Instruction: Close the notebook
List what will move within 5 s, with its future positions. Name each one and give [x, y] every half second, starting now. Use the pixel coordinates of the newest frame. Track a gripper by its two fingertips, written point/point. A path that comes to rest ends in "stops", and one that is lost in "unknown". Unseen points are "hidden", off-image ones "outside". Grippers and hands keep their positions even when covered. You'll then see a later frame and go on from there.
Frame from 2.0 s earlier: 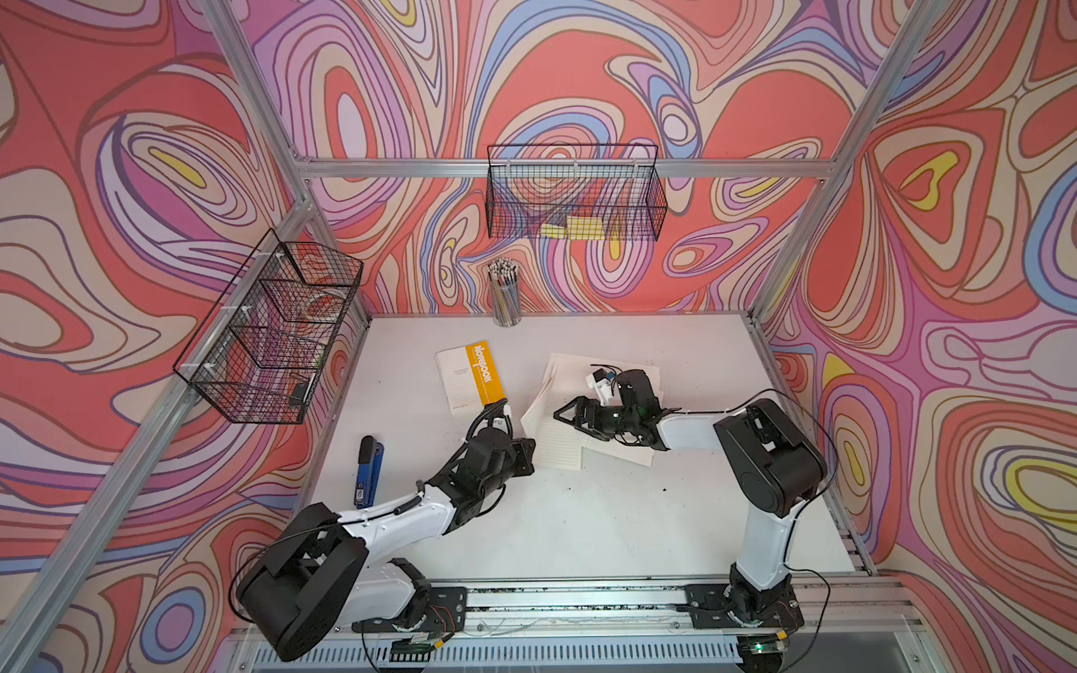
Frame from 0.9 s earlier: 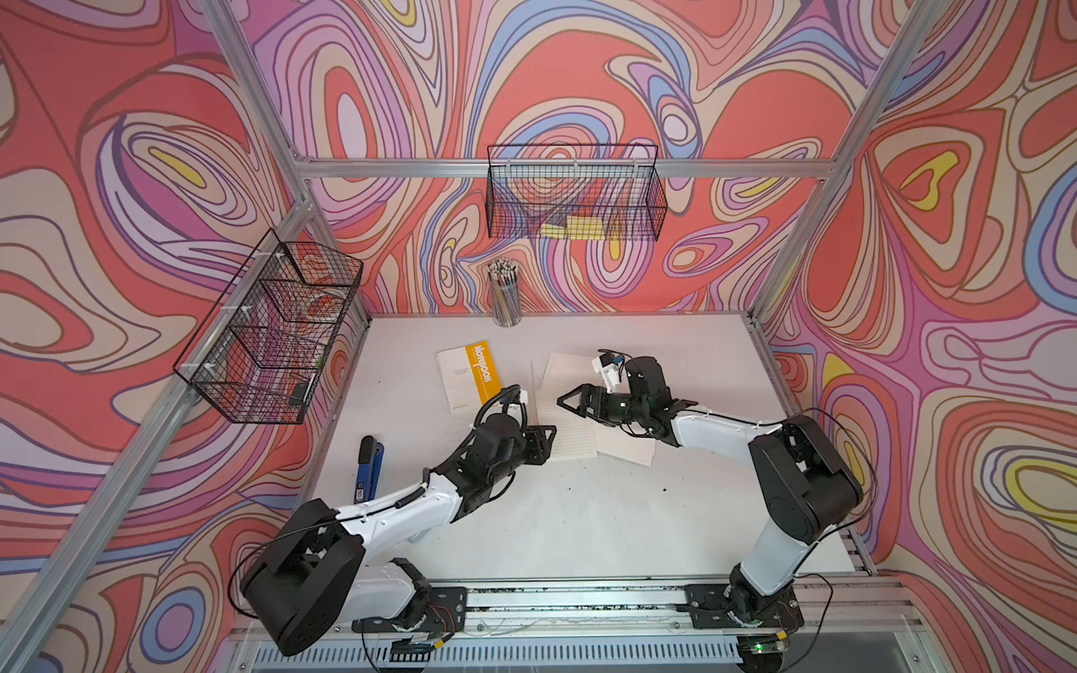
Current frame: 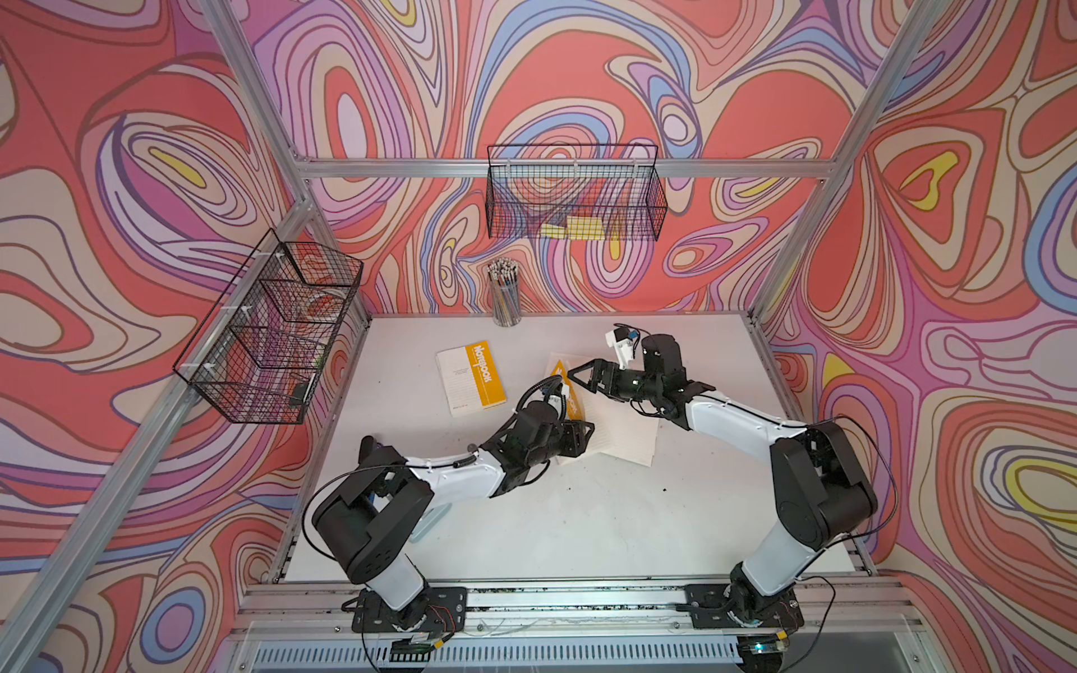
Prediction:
robot's left gripper: [578, 426]/[594, 427] [586, 430]/[610, 432] [585, 438]/[610, 440] [579, 444]/[604, 445] [570, 437]/[595, 438] [536, 421]/[558, 418] [542, 430]/[555, 422] [544, 430]/[554, 422] [545, 428]/[554, 421] stops
robot's right gripper: [569, 374]/[589, 382] [569, 374]/[589, 382] [566, 375]/[585, 385] [564, 392]/[583, 403] [563, 400]/[583, 411] stops

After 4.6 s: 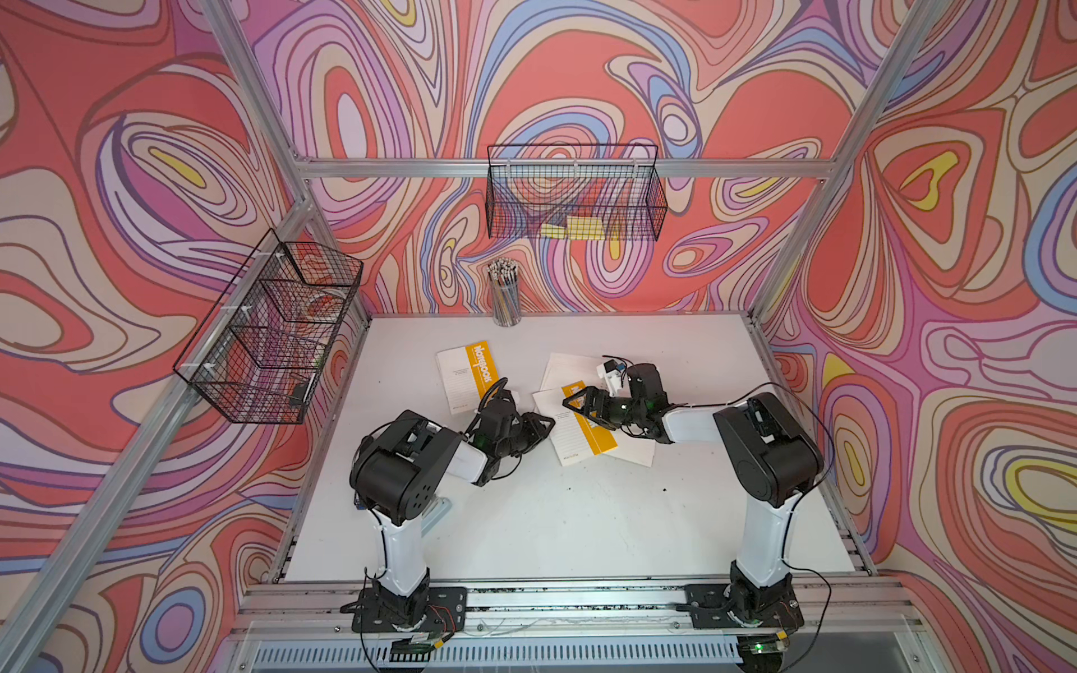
white and orange notebook: [576, 421] [577, 421] [580, 417] [577, 401] [548, 393] [521, 379] [494, 365] [476, 356] [471, 355] [471, 361] [471, 368]
robot's left gripper: [547, 428]/[554, 422] [553, 423]/[553, 423] [556, 423]/[556, 422] [558, 393]/[559, 393] [523, 389]/[523, 389] [483, 382]/[484, 382] [467, 359]/[468, 358] [455, 355]/[455, 354] [449, 349]/[450, 349] [453, 360]/[453, 359] [451, 364]/[452, 363]

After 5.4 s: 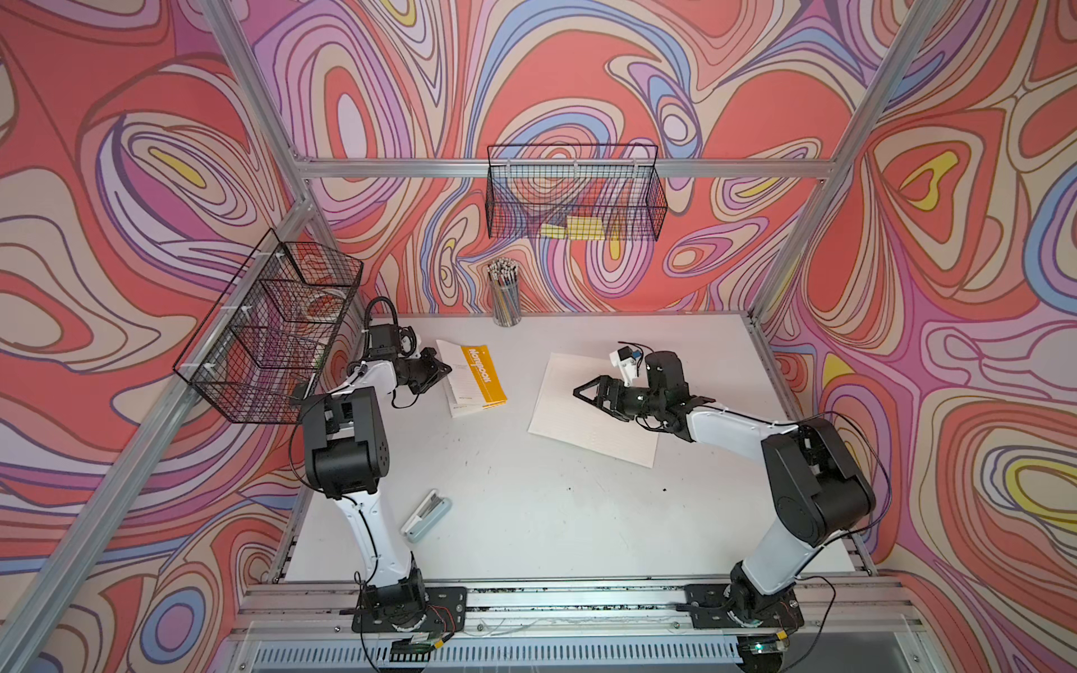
robot's left gripper: [450, 370]/[450, 369] [447, 372]/[448, 371] [448, 378]/[449, 377] [447, 378]/[448, 378] [446, 379]/[447, 378] [446, 380]/[447, 379] [448, 378]/[449, 377] [441, 383]/[448, 379] [436, 385]/[449, 378] [435, 367]/[449, 358] [487, 391]/[500, 382]

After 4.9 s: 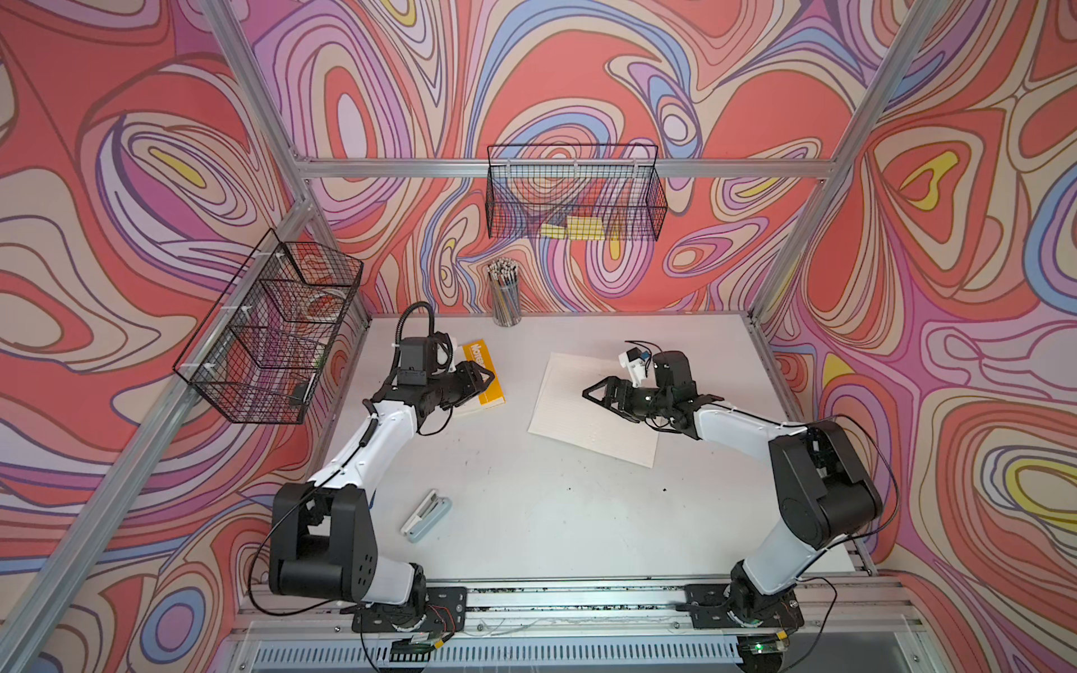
green-covered notebook: [596, 409] [596, 409] [596, 409] [596, 409] [596, 409] [596, 409] [595, 410] [593, 411] [590, 413] [583, 413] [559, 407]
robot's left gripper: [479, 384]/[493, 375] [510, 426]/[524, 417] [540, 439]/[552, 429] [546, 442]/[555, 432] [556, 446]/[565, 435] [564, 442]/[569, 432] [563, 441]/[564, 439] [562, 440]/[563, 440] [559, 434]/[559, 434] [552, 417]/[552, 416] [524, 415]/[525, 415]
robot's right gripper: [584, 393]/[605, 404] [624, 388]/[645, 404] [632, 399]/[652, 416] [631, 403]/[651, 421] [631, 402]/[651, 420] [630, 404]/[650, 421] [630, 404]/[650, 421] [631, 403]/[650, 421] [632, 397]/[651, 415] [632, 397]/[651, 415] [621, 394]/[640, 412]

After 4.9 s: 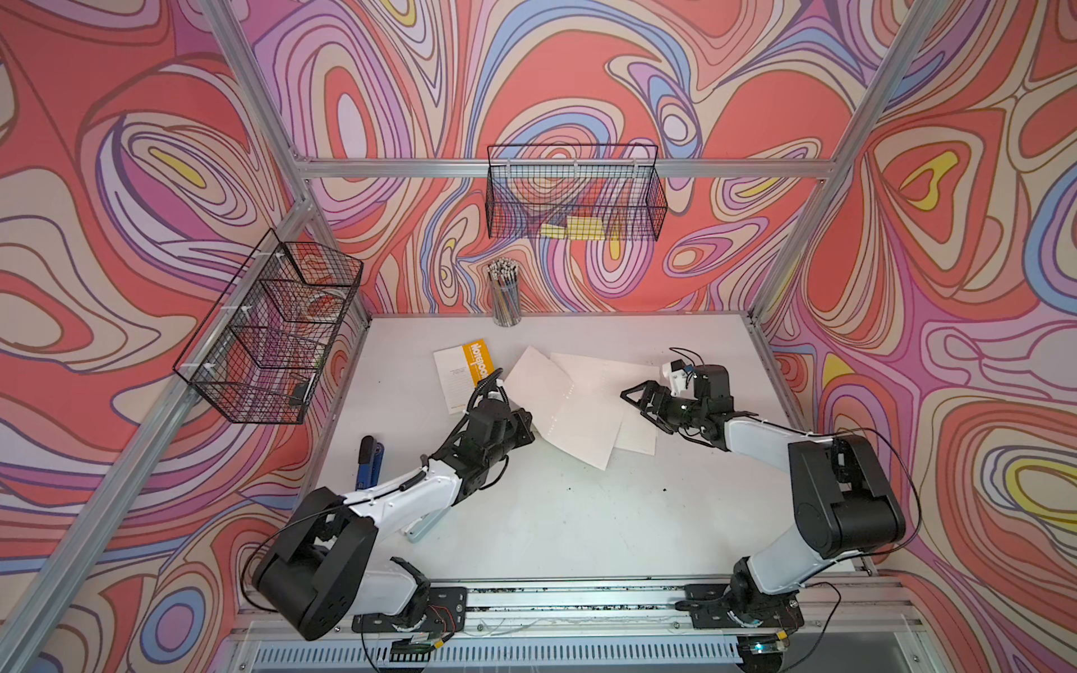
robot's left gripper: [529, 415]/[530, 415] [496, 421]/[497, 421] [516, 425]/[517, 425] [544, 434]/[545, 434] [556, 449]/[557, 449] [560, 454]/[560, 454] [562, 453]/[563, 453] [554, 448]/[564, 465] [549, 438]/[567, 456] [528, 435]/[548, 445] [519, 433]/[536, 431]
robot's right gripper: [622, 394]/[641, 412] [613, 394]/[632, 411] [610, 393]/[630, 409] [609, 378]/[628, 393] [603, 366]/[621, 381] [581, 376]/[598, 389] [568, 390]/[586, 404] [568, 398]/[587, 412] stops

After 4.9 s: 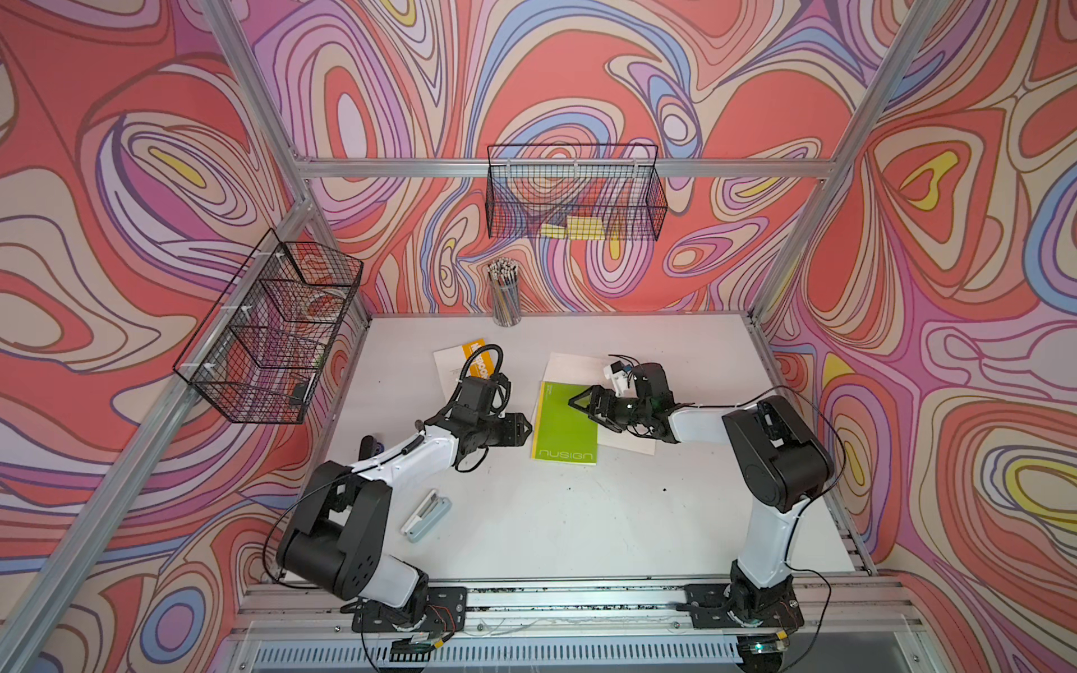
green-covered notebook: [565, 421] [565, 421] [565, 421] [565, 421] [567, 422] [567, 422] [558, 403] [543, 377] [496, 352] [480, 352] [478, 360]
robot's left gripper: [513, 430]/[532, 429] [528, 438]/[543, 434] [530, 443]/[545, 438] [534, 441]/[545, 434] [539, 442]/[543, 440] [541, 441]/[542, 440] [541, 421]/[542, 420] [518, 393]/[519, 393] [477, 369]/[478, 368] [461, 368]/[462, 367] [458, 376]/[459, 374]

